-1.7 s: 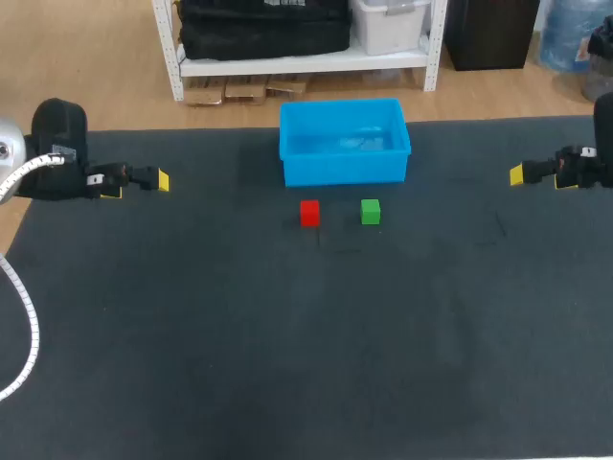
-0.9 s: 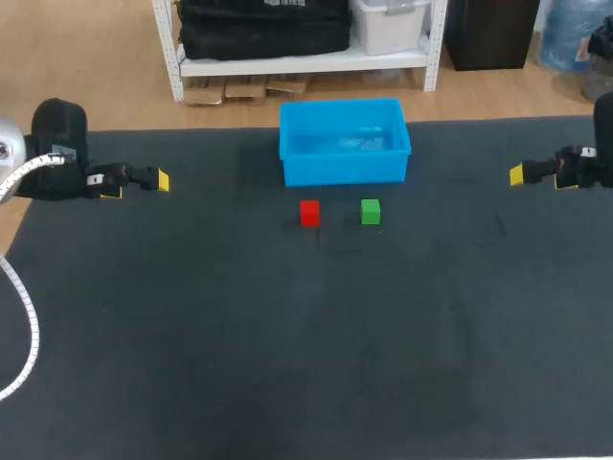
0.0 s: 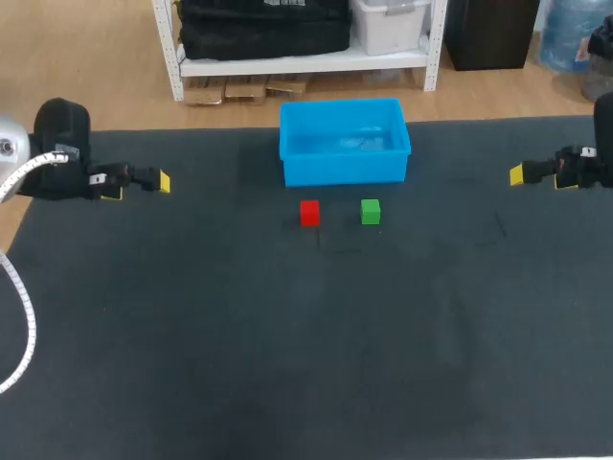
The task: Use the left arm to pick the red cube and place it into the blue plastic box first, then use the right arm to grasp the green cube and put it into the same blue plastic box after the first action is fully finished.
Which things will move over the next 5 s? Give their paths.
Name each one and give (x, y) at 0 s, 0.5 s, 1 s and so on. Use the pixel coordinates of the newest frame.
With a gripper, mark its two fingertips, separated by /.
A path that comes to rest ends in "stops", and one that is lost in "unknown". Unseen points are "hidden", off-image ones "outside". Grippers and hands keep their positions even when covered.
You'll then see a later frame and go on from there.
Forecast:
robot's left gripper: (121, 194)/(165, 188) (138, 180)/(184, 174) (163, 168)/(212, 166) (184, 167)/(235, 165) (196, 166)/(250, 167) (206, 164)/(261, 163) (221, 165)/(275, 164) (244, 162)/(297, 162) (269, 164)/(321, 166) (275, 180)/(327, 181) (275, 187)/(327, 186)

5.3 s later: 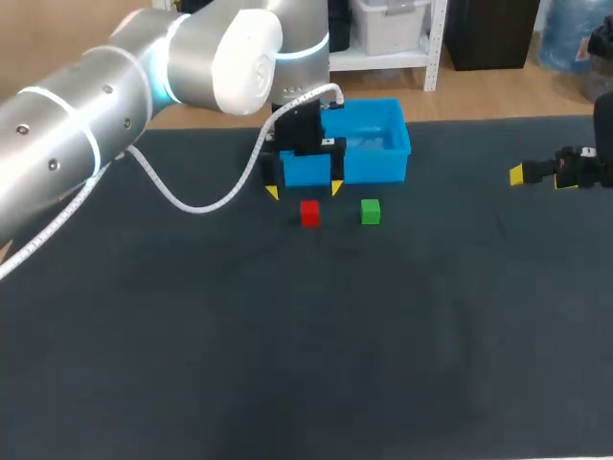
red cube: (309, 214) (309, 214) (309, 214) (309, 214) (307, 213) (300, 208) (288, 199) (282, 182) (287, 159) (294, 135) (301, 118)
robot's left gripper: (276, 195)/(328, 192) (276, 207)/(327, 205) (277, 215)/(328, 213) (278, 218)/(328, 216) (290, 219)/(316, 218) (290, 214)/(306, 214) (278, 205)/(295, 206) (270, 190)/(287, 191) (279, 163)/(296, 165) (285, 142)/(302, 144) (296, 121)/(312, 121)

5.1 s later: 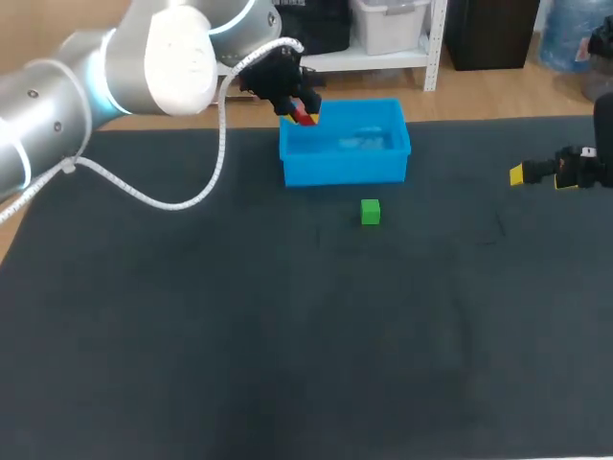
red cube: (302, 115) (308, 109) (316, 105) (316, 106) (314, 108) (313, 118) (313, 151) stops
robot's left gripper: (297, 120)/(313, 120) (304, 115)/(320, 115) (311, 109)/(327, 109) (314, 111)/(329, 112) (308, 112)/(323, 113) (309, 115)/(324, 117) (298, 110)/(337, 114) (294, 99)/(336, 106) (282, 93)/(324, 100) (271, 86)/(310, 96) (259, 95)/(295, 106)

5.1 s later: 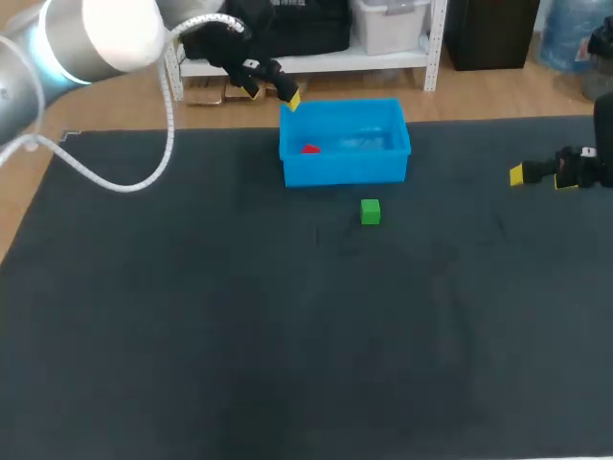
robot's left gripper: (256, 95)/(292, 107) (241, 105)/(276, 117) (230, 115)/(261, 126) (219, 130)/(249, 142) (211, 140)/(242, 151) (204, 148)/(235, 160) stops
robot's right gripper: (513, 181)/(555, 185) (513, 181)/(555, 185) (513, 181)/(555, 185) (513, 181)/(555, 185) (513, 181)/(555, 185) (513, 181)/(555, 185) (513, 181)/(555, 185) (502, 181)/(544, 186) (466, 179)/(512, 184) (450, 174)/(499, 176) (422, 172)/(474, 169)

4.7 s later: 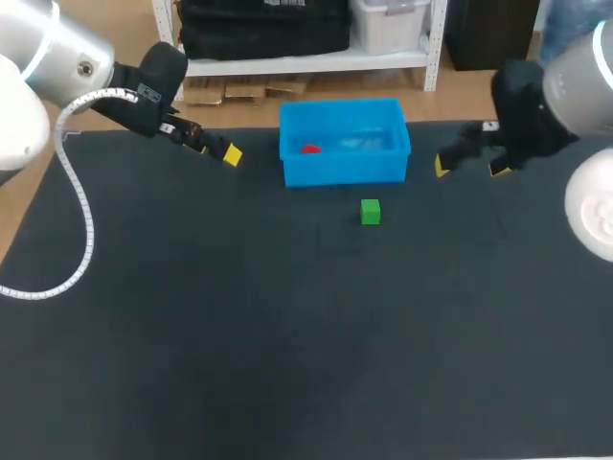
robot's right gripper: (440, 173)/(490, 172) (412, 169)/(465, 166) (391, 170)/(446, 166) (378, 167)/(433, 163) (367, 167)/(423, 165) (360, 169)/(415, 167) (351, 174)/(406, 170) (348, 177)/(402, 174) (345, 188)/(398, 185) (341, 197)/(393, 195) (345, 201)/(397, 199)

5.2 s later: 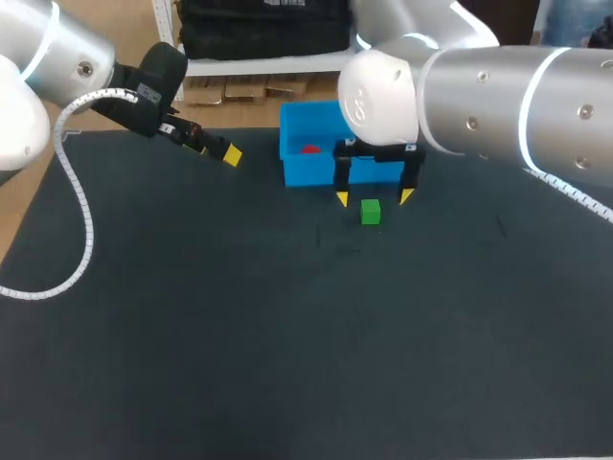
green cube: (371, 212) (371, 212) (371, 212) (371, 212) (371, 212) (371, 212) (370, 212) (368, 198) (372, 177) (374, 164) (374, 155)
robot's right gripper: (348, 204)/(399, 202) (343, 210)/(394, 204) (342, 210)/(392, 206) (344, 214)/(393, 211) (345, 218)/(395, 214) (352, 220)/(386, 217) (360, 218)/(377, 216) (359, 208)/(376, 206) (362, 183)/(379, 181) (363, 171)/(381, 169) (364, 153)/(382, 150)

